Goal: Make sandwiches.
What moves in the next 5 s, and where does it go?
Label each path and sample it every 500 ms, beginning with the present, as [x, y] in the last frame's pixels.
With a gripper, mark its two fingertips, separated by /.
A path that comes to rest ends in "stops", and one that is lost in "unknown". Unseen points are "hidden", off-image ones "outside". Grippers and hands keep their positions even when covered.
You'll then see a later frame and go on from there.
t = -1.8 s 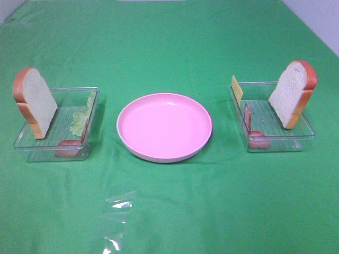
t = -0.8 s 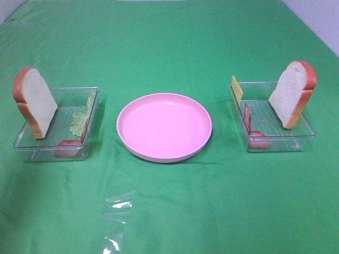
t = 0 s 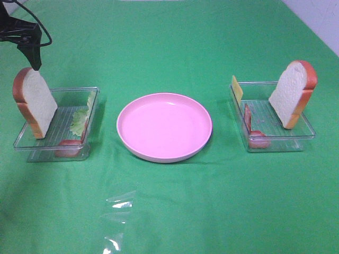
white bread slice: [35, 103] [35, 103] [35, 103] [34, 103] [34, 103] [31, 93] [51, 54] [126, 52] [156, 82] [175, 105] [176, 113]
left gripper: [0, 68]/[37, 70] [1, 89]/[48, 92] [8, 95]/[41, 99] [12, 94]/[36, 98] [14, 93]/[36, 98] [10, 81]/[32, 87] [30, 44]/[50, 47] [103, 46]/[122, 46] [136, 77]/[153, 76] [157, 100]/[174, 99] [157, 109]/[174, 108]

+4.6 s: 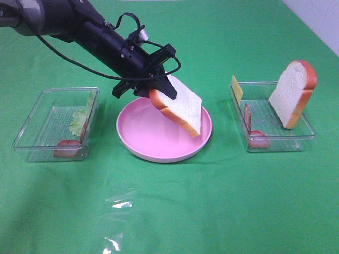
white bread slice: [176, 105] [176, 115] [174, 117] [166, 125] stops
green lettuce leaf: [83, 116] [83, 116] [83, 116] [83, 116] [83, 116] [83, 116] [83, 116] [83, 116] [82, 116] [83, 113] [85, 106]
left gripper: [158, 100]/[175, 99] [157, 110]/[174, 109] [152, 115]/[177, 108] [129, 112]/[169, 101] [77, 72]/[126, 74] [56, 78]/[106, 87] [60, 95]/[107, 105] [70, 106]/[105, 113] [78, 109]/[97, 113] [82, 106]/[92, 108] [83, 99]/[91, 101]

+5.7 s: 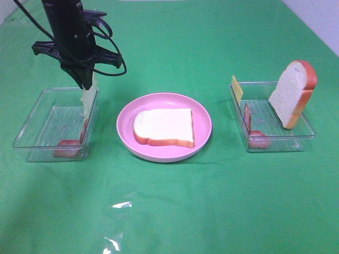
green lettuce leaf: [88, 95] [131, 62] [183, 70] [197, 97] [191, 113] [177, 116] [169, 120] [164, 122] stops
left gripper: [83, 89]/[88, 90] [121, 54]/[126, 55] [172, 63]/[176, 62] [187, 91]/[192, 89] [179, 106]/[184, 105] [161, 109]/[166, 108] [151, 112]/[156, 112] [128, 110]/[162, 111] [85, 105]/[132, 110] [43, 104]/[100, 113] [49, 112]/[105, 118]

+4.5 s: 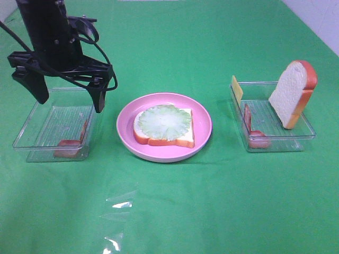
bacon strip: [74, 143] [74, 143] [74, 143] [74, 143] [74, 143] [74, 143] [74, 143] [74, 143] [73, 143] [76, 129] [83, 106]
left gripper: [43, 104]/[99, 113] [49, 110]/[105, 116] [51, 130]/[104, 140] [57, 129]/[98, 138] [60, 133]/[95, 140] [62, 136]/[91, 143] [69, 137]/[87, 141] [73, 137]/[84, 140] [76, 137]/[83, 139] [77, 122]/[83, 124] [78, 98]/[84, 100]

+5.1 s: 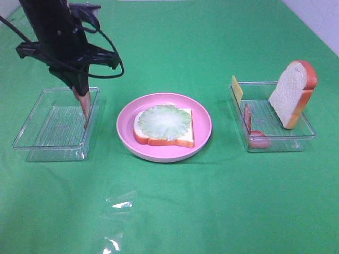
bacon strip: [84, 103] [153, 68] [185, 95] [190, 114] [176, 121] [167, 120] [165, 120] [162, 123] stops
left gripper: [78, 95]/[84, 96] [145, 61]/[150, 61] [178, 90]/[184, 89] [182, 109]/[187, 108] [161, 113]/[166, 112] [147, 112]/[153, 113] [140, 103]/[152, 105] [121, 72]/[157, 80] [69, 53]/[114, 58] [14, 43]/[60, 45] [0, 52]/[40, 54]

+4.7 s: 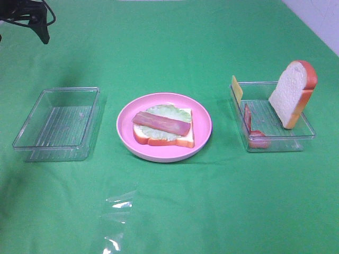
left gripper: [0, 42]/[46, 44] [0, 60]/[35, 62] outside outside outside outside outside outside outside outside outside
right gripper: outside outside outside outside outside outside outside outside [293, 106]/[321, 105] [244, 96]/[287, 93] [235, 110]/[274, 106]

